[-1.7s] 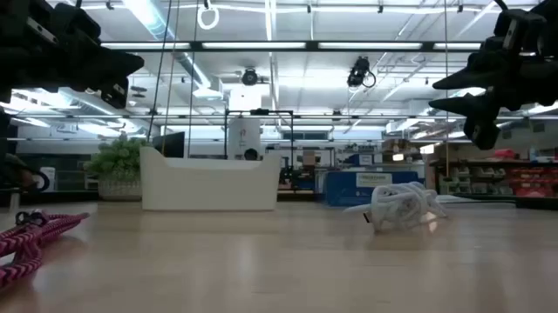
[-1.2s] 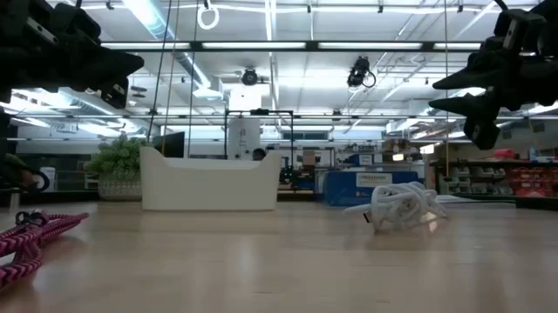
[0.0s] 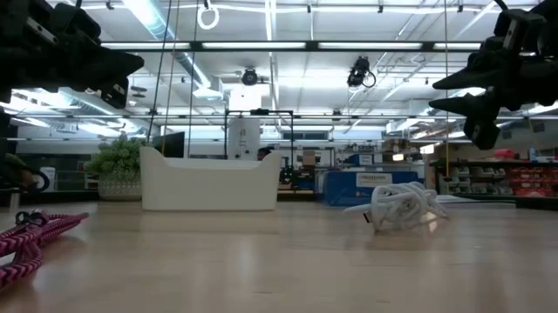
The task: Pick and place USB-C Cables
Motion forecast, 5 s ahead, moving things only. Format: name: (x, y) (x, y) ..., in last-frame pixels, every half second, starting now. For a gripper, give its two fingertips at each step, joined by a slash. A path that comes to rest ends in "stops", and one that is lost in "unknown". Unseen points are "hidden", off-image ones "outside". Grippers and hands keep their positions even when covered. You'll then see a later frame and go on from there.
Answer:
left gripper: (144, 61)/(143, 64) (144, 50)/(144, 53) (151, 59)/(150, 62) (154, 73)/(153, 75) (148, 75)/(147, 77) (153, 79)/(151, 81) (162, 56)/(159, 58) (171, 16)/(167, 19) (128, 0)/(135, 8) (82, 54)/(92, 58) (45, 125)/(58, 122)

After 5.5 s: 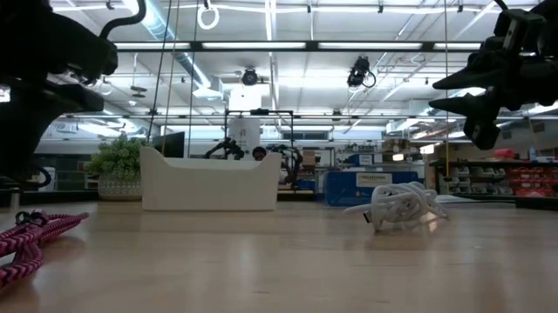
gray coiled cable: hidden hidden hidden hidden hidden (139, 91) (212, 111) (218, 142) (221, 161) hidden hidden
left gripper: (0, 183)/(19, 180) (0, 211)/(2, 204) (0, 190)/(0, 185) (0, 156)/(0, 153) (48, 119)/(50, 118) (164, 95)/(168, 94) (232, 110)/(235, 110) (236, 141)/(239, 140) (236, 163)/(239, 162) (230, 173)/(233, 171) (220, 177)/(225, 174)

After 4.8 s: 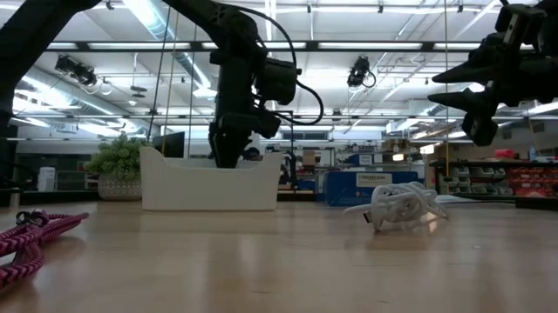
pink and black braided cable: (31, 243) (31, 243) (31, 243) (31, 243) (31, 243) (31, 243) (31, 243) (34, 243) (44, 246) (51, 240) (102, 169)
left gripper: (226, 179)/(229, 177) (219, 164)/(223, 162) (224, 134)/(227, 133) (220, 103)/(227, 108) (189, 82)/(215, 96) (133, 89)/(185, 104) (47, 161)/(122, 169) (20, 226)/(99, 222) (17, 241)/(83, 232) (16, 240)/(55, 233) (70, 176)/(87, 173)

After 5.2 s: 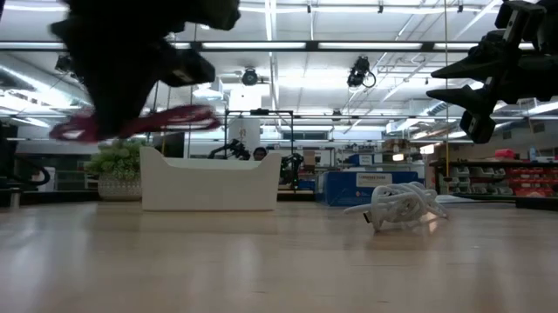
pink and black braided cable: (135, 124) (206, 75) (226, 101) hidden hidden hidden hidden hidden hidden hidden hidden
left gripper: (106, 137)/(118, 135) (197, 83)/(203, 82) (221, 108)/(225, 107) (221, 131)/(224, 130) (215, 154)/(220, 152) (209, 176)/(215, 174) (228, 163)/(233, 161) (253, 142)/(256, 140) (320, 104)/(318, 104) (385, 87)/(371, 96) (410, 138)/(385, 145)

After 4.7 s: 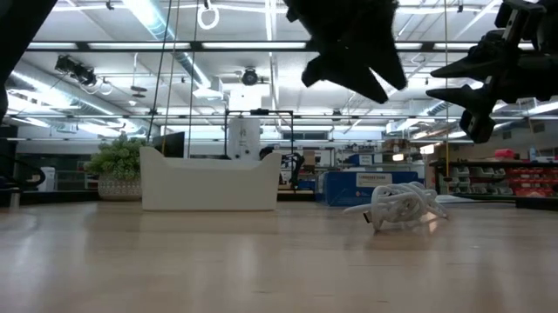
white bundled cable: (401, 206) (399, 207) (389, 207) (364, 204) (338, 204) (333, 205) (333, 205) (335, 205) (345, 202) (322, 149) (292, 102)
left gripper: (403, 89)/(384, 103) (415, 171)/(387, 173) (405, 207)/(391, 205) (367, 197)/(362, 196) (346, 130)/(341, 130) (329, 150)/(335, 149) (311, 195)/(333, 191) (315, 211)/(330, 206) (317, 209)/(324, 206) (299, 158)/(304, 156) (273, 111)/(278, 110)
right gripper: (431, 74)/(425, 92) (430, 72)/(425, 91) (429, 70)/(424, 89) (429, 69)/(424, 88) (429, 68)/(424, 87) (429, 67)/(423, 86) (428, 66)/(423, 85) (428, 64)/(423, 83) stops

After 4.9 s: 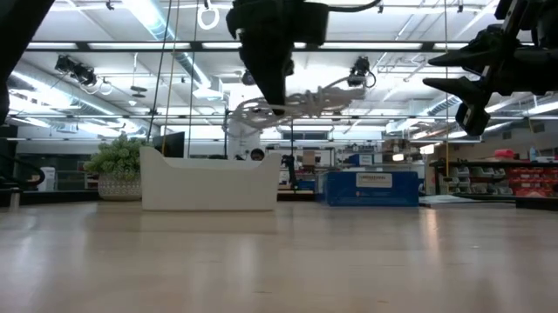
white bundled cable: (296, 105) (272, 91) (243, 54) (190, 11) (168, 2) (190, 27) (209, 74) (212, 118) (209, 144) (210, 158) (214, 169)
left gripper: (277, 115)/(282, 114) (258, 97)/(262, 96) (231, 60)/(235, 59) (177, 16)/(182, 16) (155, 5)/(160, 5) (180, 30)/(185, 30) (198, 77)/(202, 77) (204, 120)/(208, 119) (204, 148)/(208, 147) (204, 158)/(210, 157) (205, 162)/(213, 161)

